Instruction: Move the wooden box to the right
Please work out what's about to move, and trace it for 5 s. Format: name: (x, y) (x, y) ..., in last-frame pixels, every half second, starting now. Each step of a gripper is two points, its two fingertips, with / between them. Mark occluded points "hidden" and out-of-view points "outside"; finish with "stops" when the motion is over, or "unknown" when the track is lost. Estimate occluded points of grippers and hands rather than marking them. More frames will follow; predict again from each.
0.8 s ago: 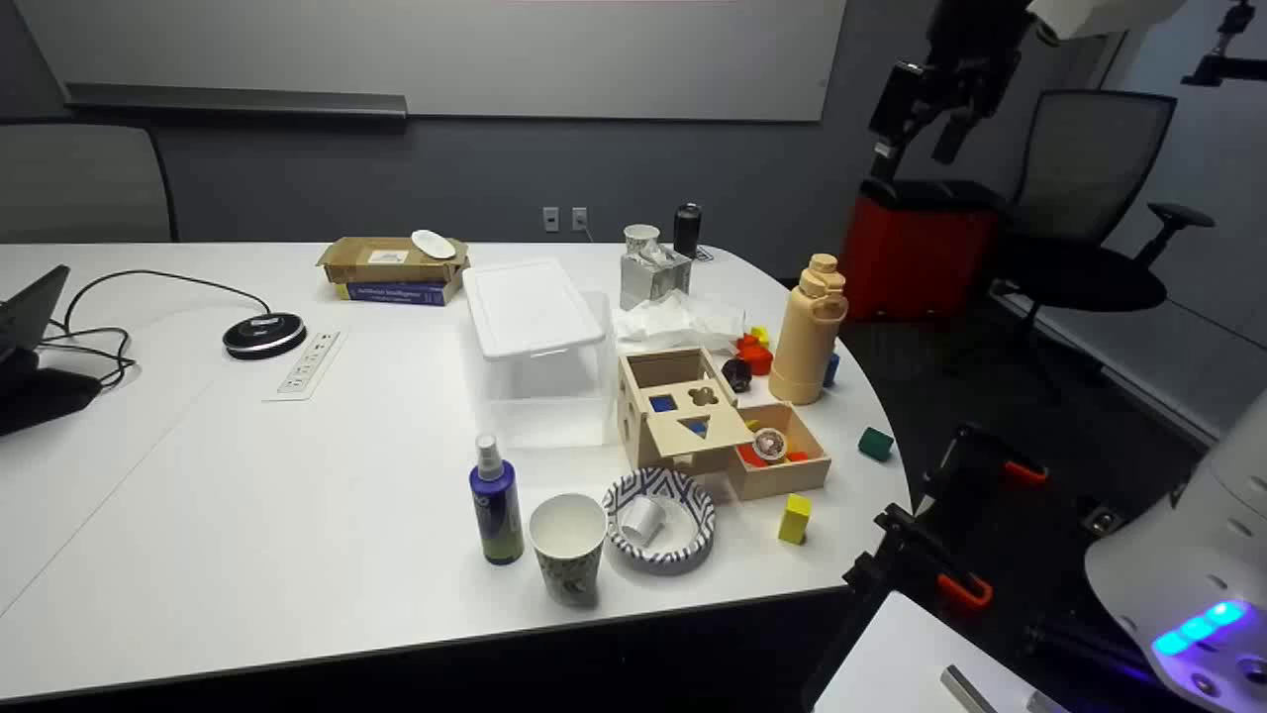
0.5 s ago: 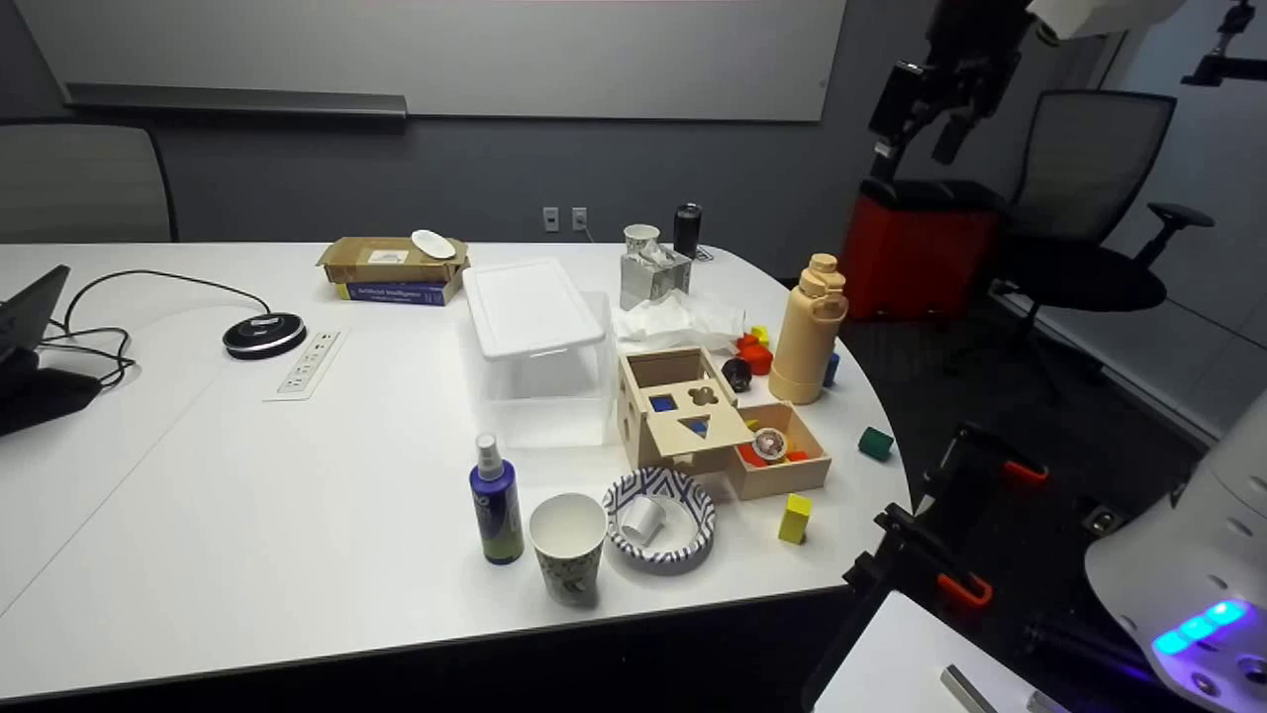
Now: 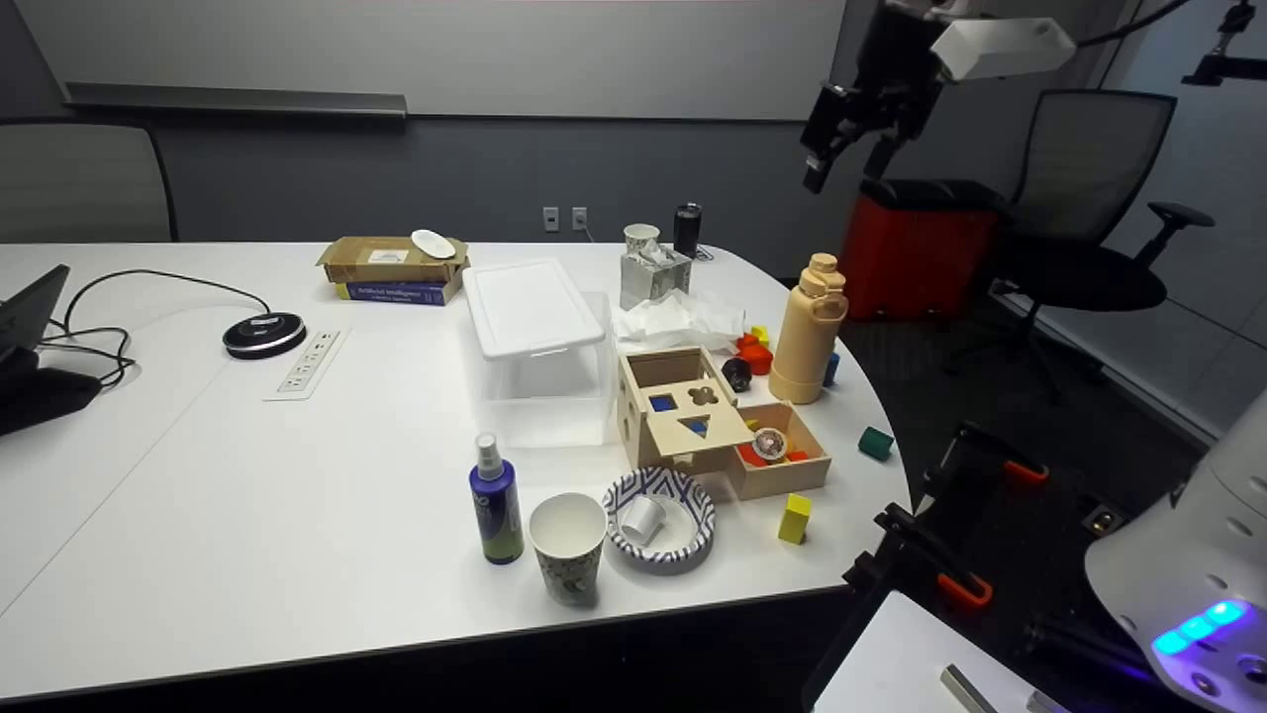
wooden shape sorter box: (679, 412) (679, 412) (679, 412) (679, 412) (685, 412) (678, 410) (672, 399) (670, 367) (678, 349) (676, 337) (665, 343)
gripper: (867, 175)/(813, 188) (799, 258)/(746, 268) (754, 321)/(703, 329) (728, 357)/(680, 366) (727, 373)/(706, 378) (708, 376)/(701, 377) (691, 362)/(683, 364) (698, 329)/(690, 330) (712, 318)/(705, 319) (714, 306)/(706, 306) (703, 320)/(696, 320)

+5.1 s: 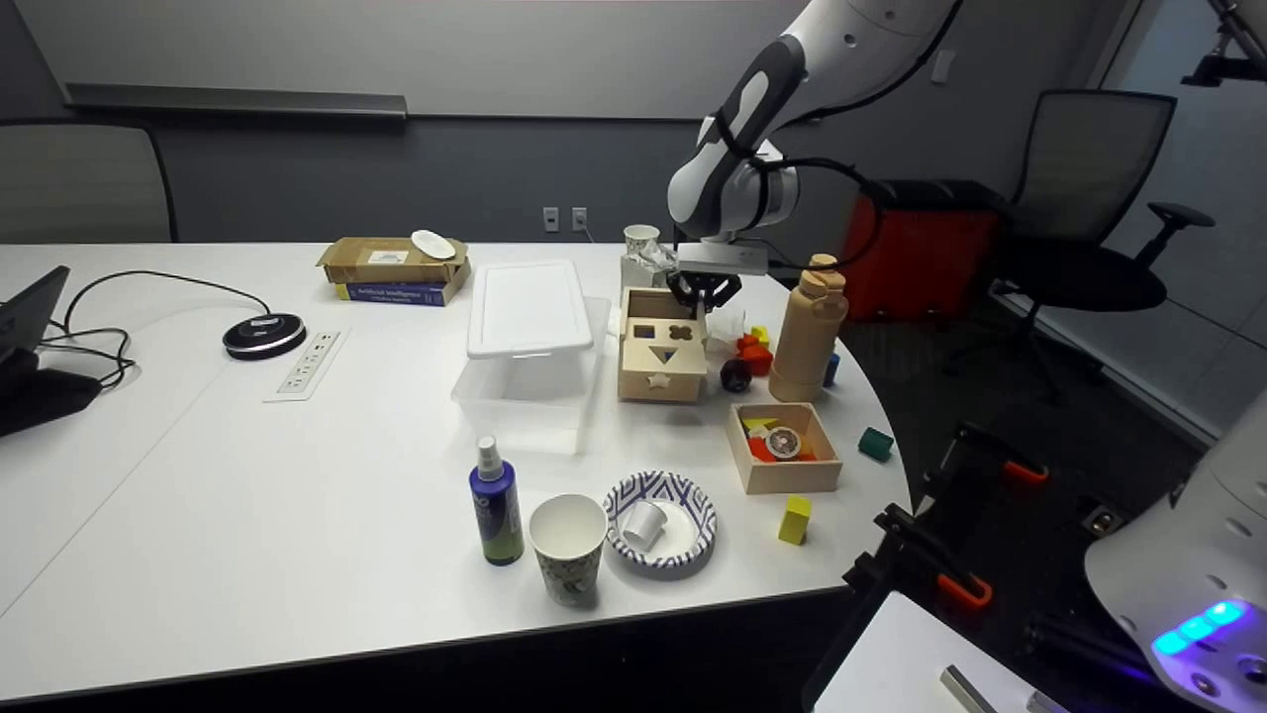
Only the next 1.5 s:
gripper: (701, 321)/(694, 320) (696, 319)/(676, 317) (698, 303)/(652, 301) (694, 285)/(640, 285)

